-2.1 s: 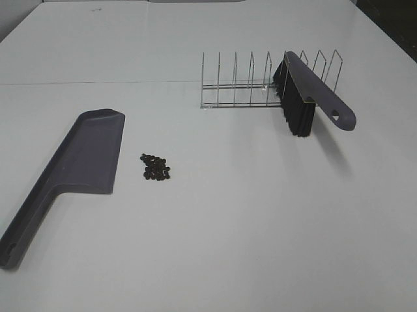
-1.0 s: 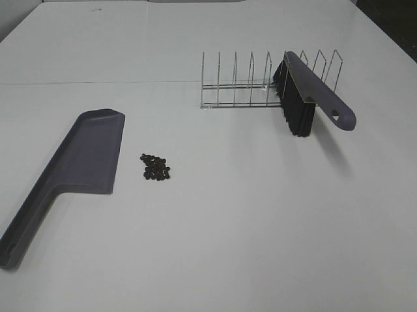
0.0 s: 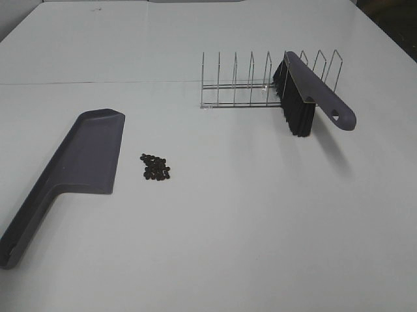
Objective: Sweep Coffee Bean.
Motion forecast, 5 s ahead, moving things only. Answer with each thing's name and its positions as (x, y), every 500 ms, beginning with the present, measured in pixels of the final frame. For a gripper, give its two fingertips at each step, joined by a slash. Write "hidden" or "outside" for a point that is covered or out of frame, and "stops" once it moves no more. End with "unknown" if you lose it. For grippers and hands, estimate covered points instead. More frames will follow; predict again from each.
dark purple dustpan: (70, 173) (70, 173) (68, 172) (66, 172) (66, 172) (66, 172) (66, 172) (66, 172) (63, 174) (61, 177) (69, 175)
purple brush with black bristles: (308, 96) (308, 96) (308, 96) (308, 96) (308, 96) (308, 96) (308, 96) (308, 96) (323, 83) (343, 64) (340, 78)
left black gripper: outside outside outside (14, 216)/(36, 221) (14, 216)/(36, 221) (14, 216)/(36, 221) (14, 216)/(36, 221) (14, 216)/(36, 221) (10, 219)/(31, 224) (4, 222)/(25, 228) (3, 210)/(22, 219)
right black gripper: outside outside outside outside outside outside outside (295, 83)/(340, 84) (309, 77)/(337, 75) (326, 59)/(341, 54) (318, 73)/(335, 68)

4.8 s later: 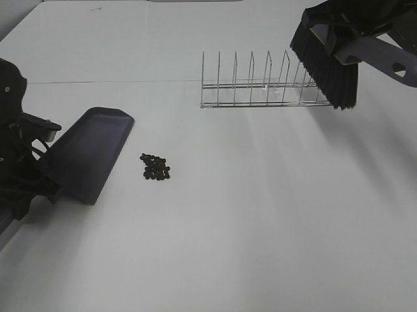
dark purple dustpan: (66, 175) (74, 175) (81, 178) (84, 183) (83, 186) (83, 189) (85, 193) (87, 197) (92, 200) (90, 201) (81, 206)
purple brush with black bristles: (349, 60) (327, 103) (278, 135) (207, 135) (176, 105) (159, 99) (170, 137) (182, 176) (145, 151) (174, 159) (155, 192)
pile of coffee beans: (155, 167) (155, 167) (155, 167) (144, 168) (112, 172) (92, 176) (95, 180) (98, 184) (101, 186) (99, 187) (90, 192)
left black gripper: (0, 211)/(19, 219) (8, 210)/(27, 220) (17, 214)/(36, 225) (23, 221)/(42, 232) (21, 223)/(39, 235) (20, 227)/(37, 238) (22, 231)/(40, 243) (24, 236)/(43, 249) (28, 240)/(49, 252) (25, 243)/(45, 254) (14, 250)/(34, 262)
right black gripper: (328, 55)/(345, 51) (303, 99)/(321, 94) (254, 133)/(272, 126) (189, 133)/(204, 127) (158, 101)/(175, 95) (142, 91)/(161, 86) (154, 128)/(173, 123) (166, 164)/(186, 160) (141, 131)/(162, 132) (156, 146)/(178, 142) (140, 175)/(162, 173)

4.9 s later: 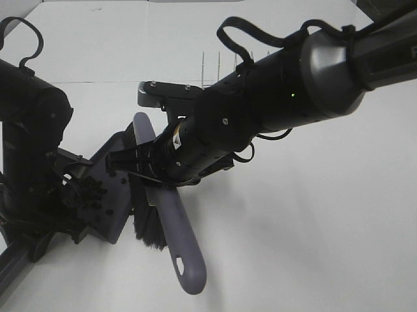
dark purple dustpan: (81, 206) (81, 206) (78, 205) (60, 196) (45, 191) (47, 191) (50, 191) (52, 190) (53, 190) (55, 189) (67, 171)
purple brush with black bristles: (159, 201) (144, 167) (154, 133) (310, 110) (365, 102) (354, 99) (343, 97) (327, 90) (323, 88) (321, 92) (319, 94)
pile of coffee beans: (90, 192) (89, 192) (86, 193) (64, 188) (48, 185) (50, 184) (52, 184) (55, 184) (57, 183) (58, 181) (71, 164)
left black gripper: (14, 250)/(34, 262) (14, 251)/(34, 263) (12, 252)/(32, 263) (0, 252)/(15, 259) (0, 251)/(4, 257) (0, 251)/(6, 256) (0, 250)/(9, 256) (0, 249)/(15, 255) (0, 249)/(18, 254) (1, 246)/(21, 251) (16, 221)/(38, 225)
right black gripper: (143, 183)/(166, 181) (129, 153)/(152, 151) (138, 125)/(161, 121) (281, 105)/(304, 99) (346, 97)/(367, 91) (337, 94)/(355, 89) (327, 91)/(344, 87) (316, 85)/(332, 82) (312, 83)/(328, 80) (306, 78)/(337, 78) (314, 51)/(362, 51)

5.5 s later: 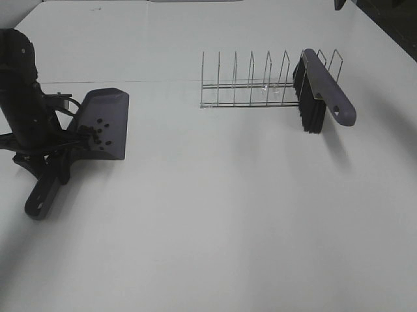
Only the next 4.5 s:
left black gripper: (43, 180)/(65, 184) (32, 161)/(67, 164) (10, 135)/(66, 138) outside outside outside outside outside outside outside

